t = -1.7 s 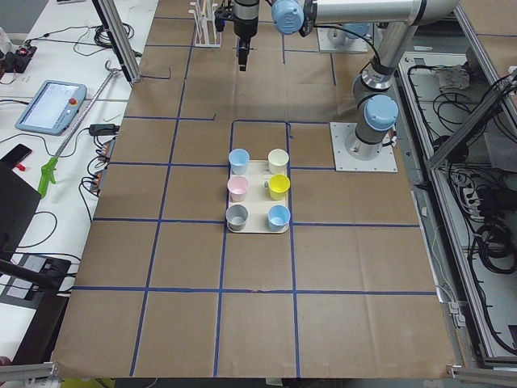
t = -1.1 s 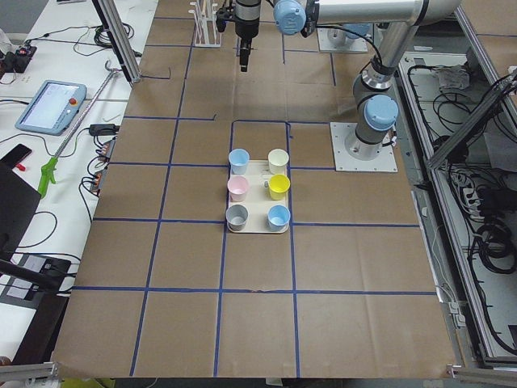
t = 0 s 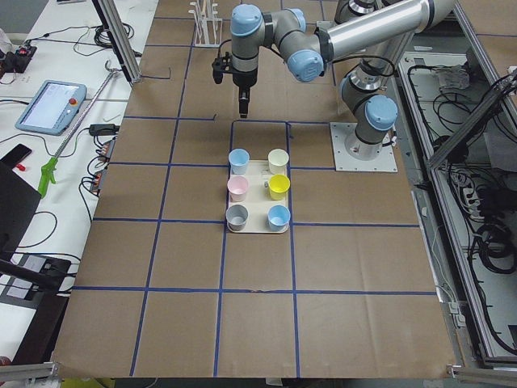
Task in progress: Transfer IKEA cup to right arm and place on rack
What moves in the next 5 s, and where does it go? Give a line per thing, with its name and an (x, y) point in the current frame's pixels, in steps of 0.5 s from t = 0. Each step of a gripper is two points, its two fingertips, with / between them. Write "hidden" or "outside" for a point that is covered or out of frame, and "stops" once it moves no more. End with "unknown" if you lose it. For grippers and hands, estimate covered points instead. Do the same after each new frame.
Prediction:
light blue cup: (239, 161) (239, 161) (239, 161) (239, 161) (239, 161) (234, 148) (229, 134) (217, 104) (204, 74) (204, 54) (217, 44)
robot's left gripper: (244, 123)/(245, 105) (242, 144)/(243, 126) (242, 159)/(243, 141) (244, 162)/(245, 145) (243, 159)/(243, 151) (237, 150)/(237, 150) (231, 126)/(231, 125) (222, 99)/(222, 98) (205, 64)/(205, 64) (205, 44)/(205, 44) (222, 41)/(222, 40)
robot's right gripper: outside outside (233, 2)/(246, 9) (236, 7)/(248, 19) (233, 11)/(244, 22) (233, 11)/(244, 22) (232, 8)/(242, 21) (233, 9)/(241, 23) (235, 14)/(244, 28) (234, 14)/(243, 28) (233, 8)/(241, 24)

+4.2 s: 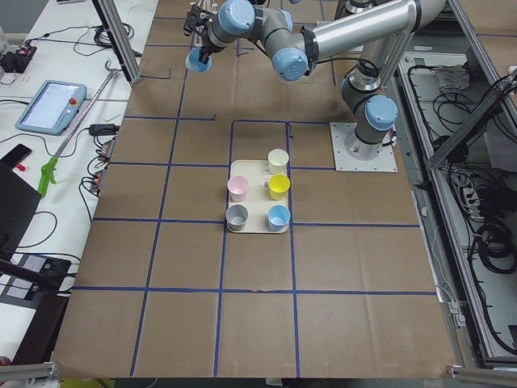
light blue cup: (198, 60) (210, 49) (222, 39) (229, 34) (235, 30) stops
robot's left gripper: (203, 49)/(203, 49) (211, 44)/(212, 44) (231, 36)/(232, 36) (242, 32)/(243, 32) (246, 28)/(247, 28) (246, 27)/(247, 27) (246, 27)/(247, 27) (246, 27)/(247, 27) stops
robot's right gripper: (235, 15)/(244, 29) (234, 11)/(242, 26) (231, 8)/(241, 26) (227, 12)/(237, 29) (223, 16)/(234, 34) (223, 17)/(234, 35) (225, 19)/(236, 36) (227, 20)/(238, 37) (228, 21)/(239, 38) stops

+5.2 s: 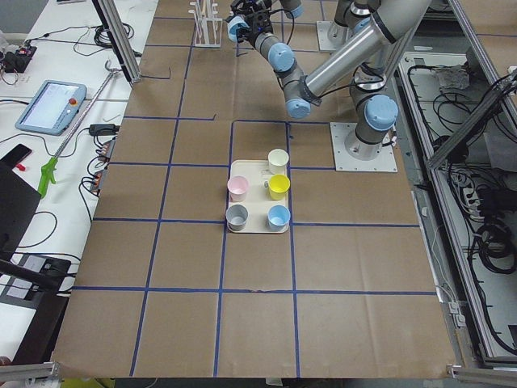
light blue cup: (238, 29) (234, 24) (226, 16) (217, 7) hidden hidden (187, 0) (189, 3) (192, 7) (193, 14) (193, 20)
robot's left gripper: (239, 26)/(249, 22) (233, 31)/(253, 23) (226, 40)/(246, 30) (202, 41)/(220, 27) (186, 51)/(196, 33) (220, 70)/(220, 51) (247, 74)/(246, 58) (259, 95)/(257, 77) (281, 126)/(278, 107) (282, 139)/(279, 121) (279, 154)/(278, 136)
robot's right gripper: (228, 24)/(236, 37) (227, 23)/(235, 36) (215, 9)/(222, 22) outside/(210, 4) outside outside outside (183, 1)/outside (188, 9)/(187, 2) (189, 9)/(188, 0) (188, 4)/outside

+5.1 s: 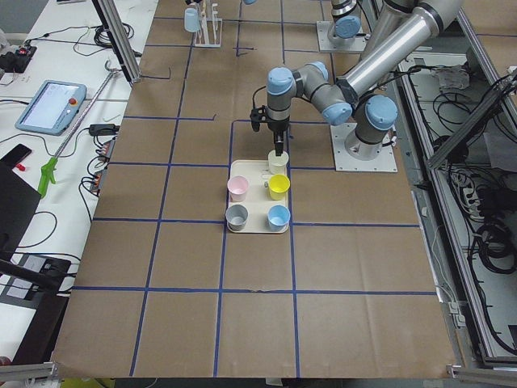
cream cup: (278, 161) (278, 161) (278, 162) (271, 157) (261, 150) (245, 134) (223, 108) (209, 80) (198, 52) (197, 37) (206, 30)
robot's left gripper: (279, 156)/(277, 138) (278, 161)/(277, 144) (278, 160)/(278, 147) (276, 156)/(275, 156) (265, 149)/(265, 149) (243, 121)/(243, 121) (224, 101)/(225, 100) (205, 59)/(205, 59) (197, 35)/(198, 34) (207, 35)/(207, 34) (216, 28)/(216, 27)
robot's right gripper: (187, 2)/outside outside outside outside outside/(215, 5) outside/(222, 5) outside/(229, 5) outside/(230, 5) outside/(230, 5) outside/(230, 9) outside/(230, 16)

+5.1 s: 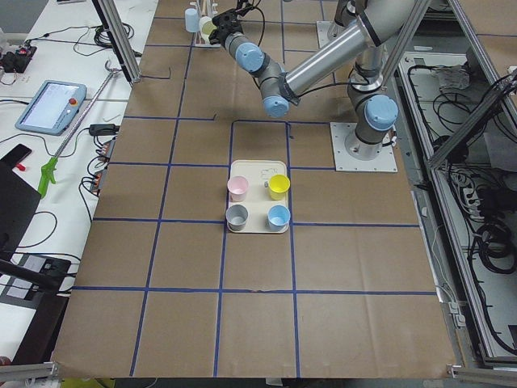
cream cup: (208, 28) (211, 27) (215, 25) stops
robot's left gripper: (218, 27)/(218, 27) (224, 26)/(224, 25) (227, 23)/(227, 23) (227, 23)/(227, 23) (227, 22)/(227, 22) (227, 22)/(228, 22) (227, 22)/(228, 22) (227, 21)/(227, 21) (227, 21)/(227, 21) (226, 21)/(227, 21) (222, 22)/(230, 19)
robot's right gripper: outside/(230, 17) (215, 0)/(227, 19) (213, 4)/(226, 23) (213, 6)/(226, 25) (213, 12)/(226, 30) (211, 11)/(225, 29) (208, 14)/(222, 32) (208, 15)/(222, 33) (208, 16)/(222, 34) (209, 20)/(219, 34) (209, 20)/(219, 34)

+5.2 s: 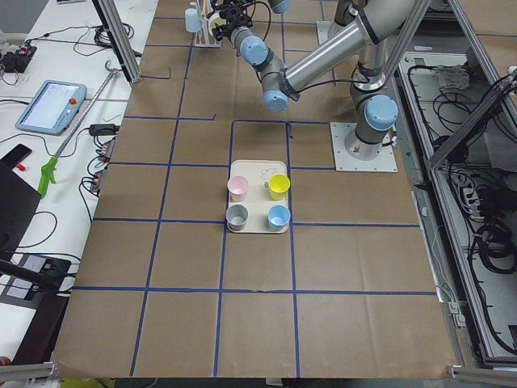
cream cup: (217, 24) (213, 16) (208, 8) (205, 4) hidden hidden hidden hidden hidden hidden (195, 4)
robot's left gripper: (219, 24)/(234, 18) (209, 35)/(229, 25) (194, 46)/(212, 33) (174, 68)/(186, 51) (180, 88)/(185, 70) (205, 82)/(206, 65) (221, 73)/(222, 56) (237, 74)/(237, 57) stops
robot's right gripper: (209, 20)/(219, 34) (207, 18)/(217, 31) (199, 6)/(207, 18) outside outside outside outside outside outside outside outside

